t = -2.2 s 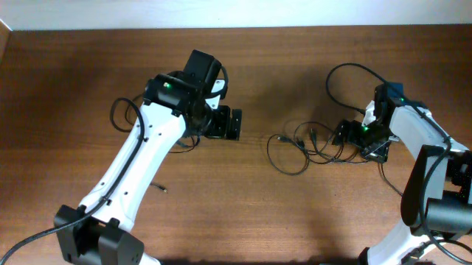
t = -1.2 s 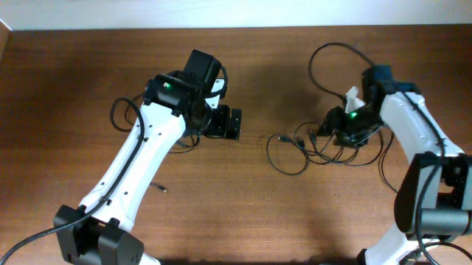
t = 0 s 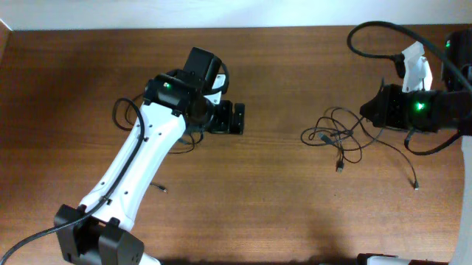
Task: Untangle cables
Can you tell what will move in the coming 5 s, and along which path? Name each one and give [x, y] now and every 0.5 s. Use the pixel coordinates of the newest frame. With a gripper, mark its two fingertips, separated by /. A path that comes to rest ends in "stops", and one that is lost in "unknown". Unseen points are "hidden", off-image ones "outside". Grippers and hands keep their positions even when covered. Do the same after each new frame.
thick black USB cable: [344, 128] [335, 120] [319, 115] [314, 123] [315, 118] [322, 110] [325, 103] [322, 95] [318, 90] [311, 97] [304, 99]
thin black cable with silver plugs: [356, 142] [349, 138] [334, 142] [325, 150] [318, 153] [314, 155] stops
robot's left gripper: [207, 127]/[244, 126] [275, 141]/[299, 122] [260, 157]/[274, 152] [227, 151]/[227, 151] [242, 146]/[249, 147] [292, 104]/[324, 123] [313, 89]/[336, 104] [323, 63]/[336, 65] [270, 126]/[302, 129] [250, 155]/[276, 175] [265, 113]/[295, 121]
robot's right gripper: [361, 111]/[361, 111] [345, 106]/[345, 106] [344, 87]/[344, 87] [361, 94]/[362, 94] [349, 90]/[349, 90] [358, 82]/[358, 82] [358, 82]/[358, 82] [358, 93]/[359, 93] [367, 59]/[367, 59] [375, 32]/[375, 32] [354, 44]/[354, 44]

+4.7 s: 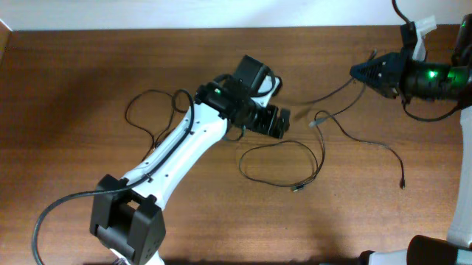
thick black USB cable: [308, 103] [301, 96] [274, 78] [247, 59] [196, 109] [188, 128] [192, 124] [199, 117] [200, 123] [197, 124] [195, 123]
robot's left gripper: [254, 122]/[286, 133] [288, 91]/[308, 110] [290, 92]/[290, 92] [238, 23]/[238, 23] [173, 69]/[173, 69] [163, 103]/[165, 103] [132, 122]/[166, 116] [200, 116]/[225, 117] [197, 110]/[215, 113] [171, 133]/[171, 133] [209, 118]/[217, 117]
robot's right gripper: [352, 72]/[352, 72] [345, 41]/[345, 41] [321, 51]/[321, 51] [327, 116]/[359, 129] [323, 131]/[354, 144] [323, 131]/[354, 144] [323, 131]/[354, 144] [323, 131]/[354, 144] [323, 131]/[354, 144] [323, 131]/[354, 144] [323, 122]/[354, 134]

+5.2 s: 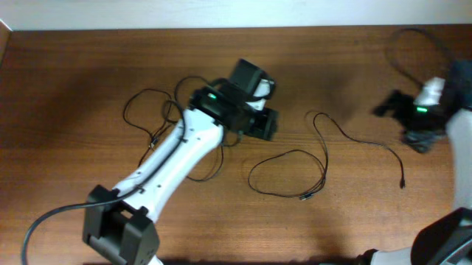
thin black cable with silver plugs: [318, 160] [318, 160] [309, 166] [289, 179] [279, 182] [284, 169] [288, 157] [275, 87] [240, 70] [269, 113] [276, 125]
robot's left gripper: [252, 123]/[274, 128] [311, 134]/[333, 141] [318, 124]/[318, 124] [282, 162]/[284, 163] [244, 190]/[265, 199] [251, 169]/[285, 180] [269, 166]/[269, 166] [287, 54]/[287, 54] [245, 56]/[245, 56] [297, 118]/[304, 123] [307, 130]/[337, 150]
robot's right gripper: [372, 112]/[398, 137] [461, 144]/outside stops

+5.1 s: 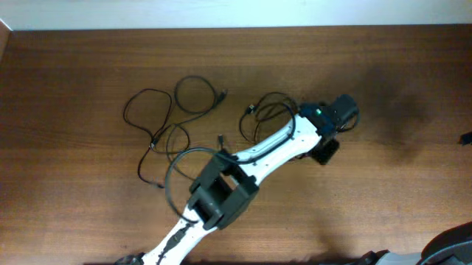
thin black cable with silver plugs: [276, 126] [256, 111] stops
robot's left gripper: [310, 142]/[329, 155] [270, 115]/[301, 127] [271, 84]/[309, 96] [271, 84]/[309, 96] [271, 84]/[309, 96] [271, 84]/[308, 96] [273, 94]/[310, 108] [256, 86]/[298, 103] [259, 103]/[294, 117] [192, 147]/[225, 152] [163, 175]/[195, 174]
robot's right gripper: [461, 144]/outside [461, 144]/outside [461, 144]/outside [461, 144]/outside [471, 139]/outside stops

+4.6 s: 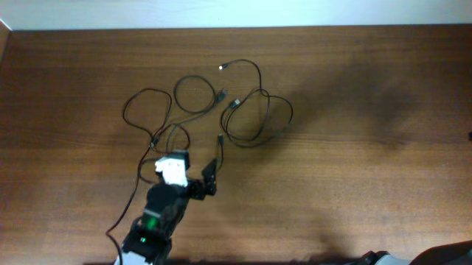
robot's left gripper: [182, 155]/[215, 160] [160, 168]/[193, 169] [146, 162]/[183, 164] stops
robot's right gripper: outside outside outside outside outside outside outside outside [447, 121]/[470, 157] [377, 125]/[416, 140] [357, 149]/[393, 166]

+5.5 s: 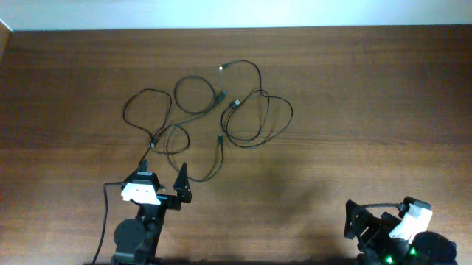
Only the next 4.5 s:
robot's right gripper: [348, 202]/[381, 213] [344, 211]/[376, 221] [346, 175]/[381, 177] [354, 155]/[405, 146] [330, 164]/[369, 156] [334, 163]/[373, 156] stops

